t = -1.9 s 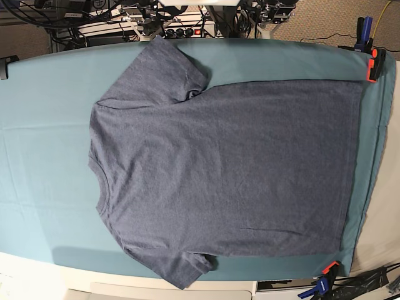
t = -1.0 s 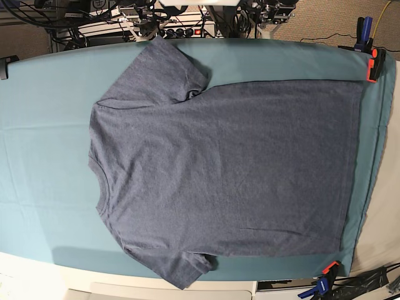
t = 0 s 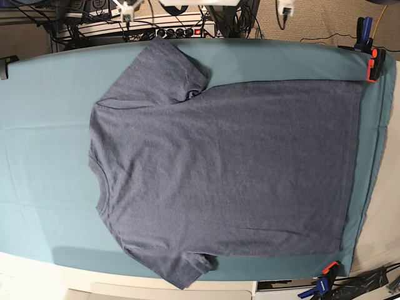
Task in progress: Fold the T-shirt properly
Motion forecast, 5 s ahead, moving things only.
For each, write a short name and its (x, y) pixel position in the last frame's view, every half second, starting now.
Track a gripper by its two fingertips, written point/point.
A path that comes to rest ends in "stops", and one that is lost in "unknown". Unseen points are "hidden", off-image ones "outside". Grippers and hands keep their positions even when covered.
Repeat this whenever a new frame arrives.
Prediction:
robot's left gripper: outside outside (298, 22)/(297, 22) (304, 40)/(303, 39) (305, 61)/(304, 60) (331, 78)/(330, 77) (331, 68)/(330, 64) (325, 63)/(324, 59) stops
robot's right gripper: outside (108, 4)/(105, 5) (65, 39)/(62, 40) (67, 50)/(65, 51) (71, 77)/(70, 78) (65, 101)/(65, 102) (86, 100)/(85, 101) (106, 73)/(106, 81) (122, 63)/(122, 71) (126, 71)/(126, 78) (135, 72)/(135, 80)

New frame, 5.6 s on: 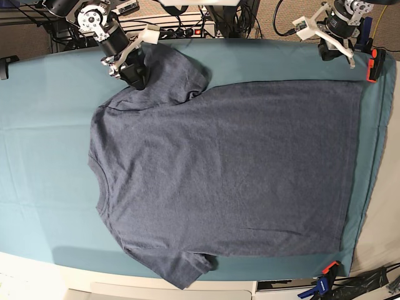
robot's right gripper: (136, 75)/(136, 81) (124, 38)/(126, 45) (130, 41)/(132, 48) (132, 54)/(132, 61) (111, 73)/(110, 81) (86, 87)/(83, 94) (94, 88)/(92, 95) (120, 80)/(121, 86) (138, 69)/(138, 75) (161, 49)/(161, 57) (157, 66)/(157, 67)

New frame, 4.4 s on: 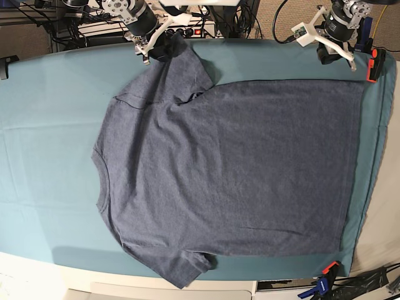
blue-gray T-shirt: (223, 165) (223, 165) (223, 167) (223, 167) (223, 167) (223, 167) (223, 167) (223, 164) (222, 157) (219, 144) (217, 137)
robot's left gripper: (326, 65)/(324, 61) (326, 68)/(323, 62) (346, 79)/(343, 71) (360, 85)/(358, 77) (359, 87)/(356, 78) (356, 88)/(353, 79) (350, 93)/(349, 89) (353, 90)/(353, 88) (343, 70)/(343, 69) (346, 68)/(345, 67) (343, 59)/(343, 58)
robot's right gripper: (160, 49)/(161, 57) (159, 64)/(159, 65) (135, 86)/(135, 86) (135, 86)/(135, 86) (135, 86)/(135, 86) (136, 86)/(136, 86) (136, 86)/(136, 86) (127, 91)/(127, 92) (121, 58)/(121, 58) (115, 28)/(114, 28) (110, 19)/(110, 19)

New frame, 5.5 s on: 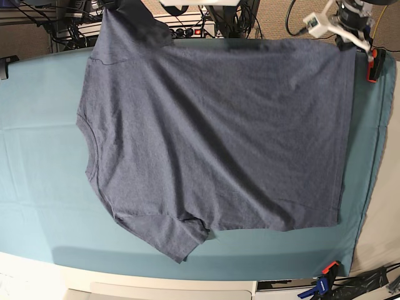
blue-gray T-shirt: (215, 130) (214, 124) (214, 124) (214, 120) (212, 124) (210, 132) (210, 141) (209, 146) stops
robot's left gripper: (344, 52)/(343, 51) (347, 44)/(346, 43) (348, 44)/(347, 43) (348, 37)/(348, 36) (346, 53)/(345, 52) (343, 85)/(342, 83) (345, 99)/(344, 97) (348, 105)/(347, 103) (347, 102)/(347, 101) (349, 101)/(349, 100) (352, 99)/(351, 98)
robot's right gripper: (107, 7)/(106, 7) (104, 2)/(104, 3) (104, 2)/(104, 3) outside (110, 25)/(110, 25) (112, 100)/(112, 101) (118, 112)/(118, 113) (124, 134)/(124, 134) (143, 130)/(143, 131) (136, 140)/(135, 140) (134, 141)/(134, 142)

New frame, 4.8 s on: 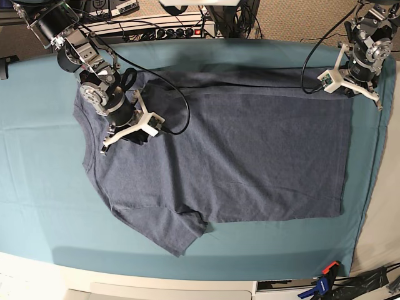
robot's left gripper: (352, 99)/(351, 98) (349, 103)/(345, 98) (350, 124)/(344, 114) (350, 124)/(344, 114) (349, 112)/(342, 102) (340, 79)/(334, 68) (339, 82)/(333, 72) (339, 85)/(333, 74) (345, 76)/(340, 66) (349, 76)/(345, 66) (347, 78)/(343, 68)
robot's right gripper: (134, 141)/(134, 142) (133, 141)/(132, 141) (121, 154)/(114, 161) (118, 143)/(110, 153) (112, 140)/(103, 150) (94, 67)/(89, 80) (75, 74)/(70, 87) (78, 82)/(72, 94) (86, 84)/(86, 85) stops

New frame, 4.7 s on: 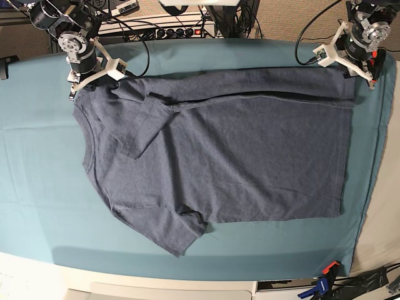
blue-gray T-shirt: (209, 149) (210, 149) (210, 149) (210, 149) (208, 136) (207, 128) stops
robot's left gripper: (348, 80)/(343, 70) (348, 81)/(343, 71) (345, 81)/(345, 79) (348, 77)/(347, 76) (347, 62)/(346, 61) (348, 57)/(348, 56) (351, 61)/(347, 52) (357, 61)/(348, 45) (359, 81)/(348, 65) (349, 115)/(335, 100) (351, 132)/(335, 119)
robot's right gripper: (86, 86)/(85, 87) (86, 87)/(85, 88) (86, 87)/(85, 89) (81, 84)/(81, 85) (76, 59)/(76, 60) (74, 47)/(74, 49) (73, 50)/(72, 54) (67, 49)/(61, 61) (56, 96)/(42, 105) (51, 170)/(29, 172) (90, 191)/(73, 187)

